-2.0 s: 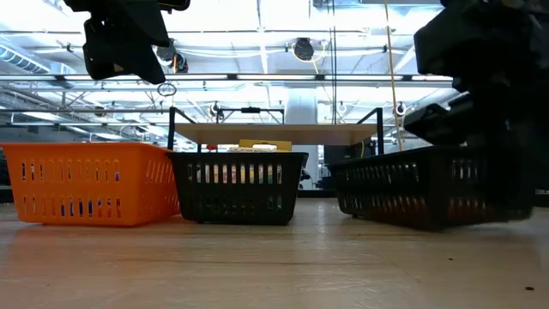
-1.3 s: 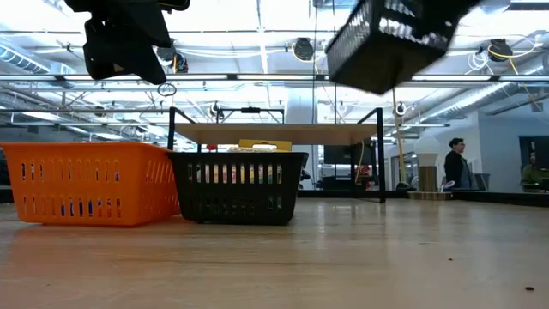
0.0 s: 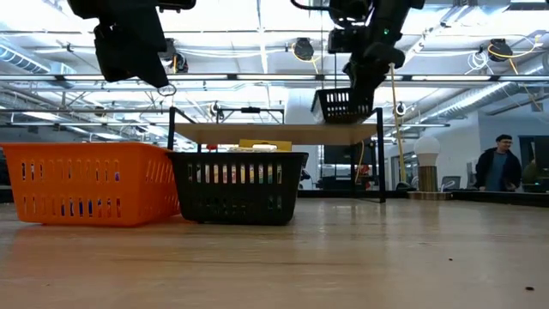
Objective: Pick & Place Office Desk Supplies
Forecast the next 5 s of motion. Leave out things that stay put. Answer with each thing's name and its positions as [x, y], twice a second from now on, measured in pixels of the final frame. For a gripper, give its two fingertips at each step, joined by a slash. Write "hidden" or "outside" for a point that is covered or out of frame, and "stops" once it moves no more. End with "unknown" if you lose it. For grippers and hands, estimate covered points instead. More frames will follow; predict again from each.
robot's left gripper: [165, 83]/[163, 52] [158, 81]/[156, 47] [158, 81]/[158, 47] [158, 81]/[158, 47] [158, 81]/[158, 47] [159, 81]/[158, 47] [220, 48]/[223, 15] [243, 98]/[239, 71] [241, 157]/[231, 152] [247, 156]/[242, 152] [243, 149]/[238, 143]
robot's right gripper: [353, 110]/[353, 110] [354, 112]/[354, 112] [354, 112]/[354, 112] [355, 112]/[354, 112] [351, 111]/[349, 110] [359, 92]/[356, 93] outside/[358, 14] outside/[364, 9] [390, 4]/[369, 18] [398, 19]/[376, 32] [398, 20]/[376, 32]

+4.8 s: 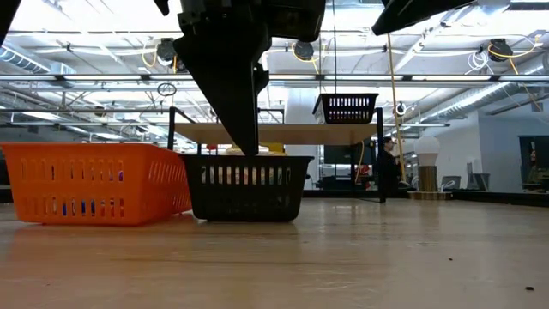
black slotted basket: [246, 187] [246, 187] [246, 187] [246, 187] [246, 187] [245, 187] [243, 177] [253, 128] [263, 79] [267, 56] [264, 74]
robot's left gripper: [246, 155]/[241, 150] [263, 126]/[261, 115] [263, 130]/[263, 121] [246, 146]/[243, 142] [253, 160]/[253, 157] [255, 177]/[255, 173] [241, 200]/[239, 202] [230, 200]/[230, 200] [264, 121]/[264, 121] [272, 47]/[272, 47] [270, 72]/[270, 72]
robot's right gripper: [398, 20]/[376, 32] [398, 20]/[376, 31] [398, 19]/[376, 32] [398, 20]/[376, 32] [397, 19]/[375, 31] [397, 19]/[375, 31] [399, 22]/[377, 34] [434, 26]/[411, 39] [466, 57]/[446, 70] [471, 120]/[452, 129] [455, 81]/[434, 94]

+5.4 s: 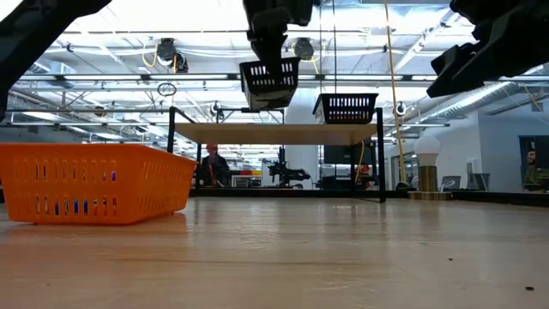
black slotted basket: [269, 84] [272, 91] [274, 97] [277, 104] [279, 105] [281, 107] stops
robot's left gripper: [280, 81]/[280, 81] [285, 92]/[285, 92] [287, 104]/[287, 104] [287, 106]/[287, 106] [289, 105]/[289, 105] [289, 105]/[290, 104] [289, 103]/[292, 102] [282, 67]/[285, 63] [253, 5]/outside [155, 37]/[130, 18] [97, 116]/[58, 107]
robot's right gripper: [455, 81]/[433, 93] [451, 83]/[430, 93] [451, 83]/[430, 93] [450, 82]/[429, 92] [448, 76]/[428, 88] [448, 75]/[427, 87] [448, 75]/[427, 87] [447, 73]/[427, 85] [436, 56]/[417, 72] [441, 35]/[418, 57] [441, 35]/[418, 56]

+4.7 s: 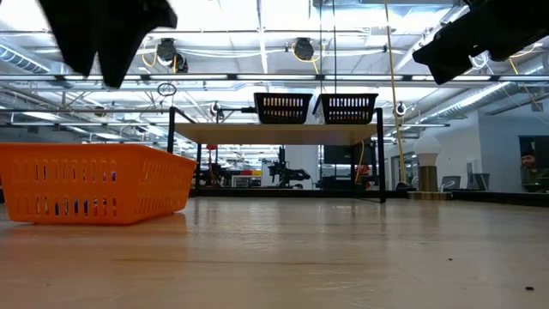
orange slotted basket: [93, 183] [93, 183] [91, 183] [85, 179] [98, 157] [194, 49] [220, 39] [219, 62] [211, 86] [208, 103] [209, 105]
robot's left gripper: [101, 83]/[68, 72] [93, 122]/[53, 114] [70, 152]/[24, 152] [59, 192]/[18, 197] [75, 165]/[75, 165] [207, 32]/[207, 32] [230, 28]/[230, 28] [228, 61]/[228, 61] [217, 82]/[217, 82] [210, 104]/[210, 104] [214, 110]/[214, 110]
robot's right gripper: [441, 33]/[417, 55] [444, 43]/[420, 64] [444, 46]/[420, 66] [444, 44]/[420, 65] [444, 44]/[420, 65] [444, 44]/[420, 65] [445, 46]/[420, 66] [446, 50]/[421, 69] [448, 58]/[423, 76] stops

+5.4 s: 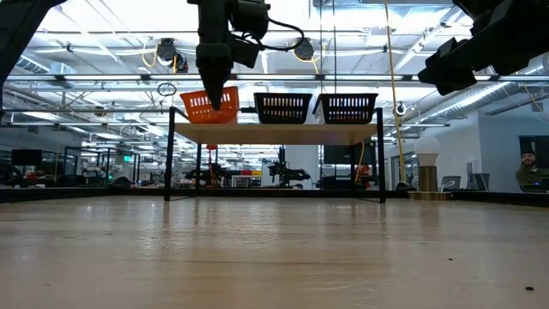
robot's left gripper: [215, 110]/[215, 110] [215, 110]/[214, 109] [215, 110]/[214, 107] [230, 56]/[232, 47] outside [135, 35]/[125, 16] [126, 98]/[116, 78] [132, 108]/[126, 90] [135, 113]/[124, 95] [135, 120]/[120, 105] [148, 119]/[133, 106]
robot's right gripper: [447, 59]/[423, 76] [447, 59]/[423, 76] [447, 59]/[423, 76] [446, 57]/[422, 75] [472, 35]/[442, 59] [488, 17]/[459, 45] [473, 43]/[451, 63] [470, 71]/[449, 91] [468, 66]/[447, 84] [467, 66]/[447, 85] [462, 81]/[443, 99]

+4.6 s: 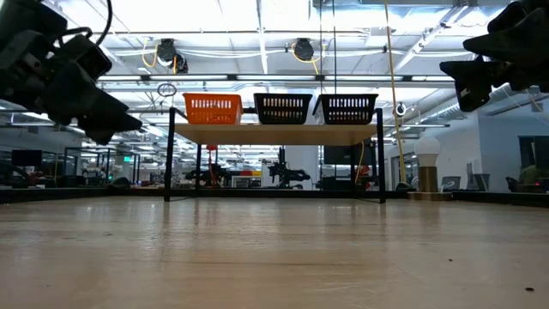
robot's left gripper: [140, 122]/[126, 107] [149, 119]/[134, 106] [136, 97]/[117, 81] [139, 94]/[124, 82] [139, 91]/[125, 80] [136, 89]/[122, 78] [133, 88]/[117, 76] stops
robot's right gripper: [467, 69]/[446, 87] [459, 83]/[441, 101] [451, 85]/[436, 102] [451, 85]/[436, 101] [452, 74]/[436, 92] [456, 75]/[440, 92] [451, 83]/[435, 99] stops

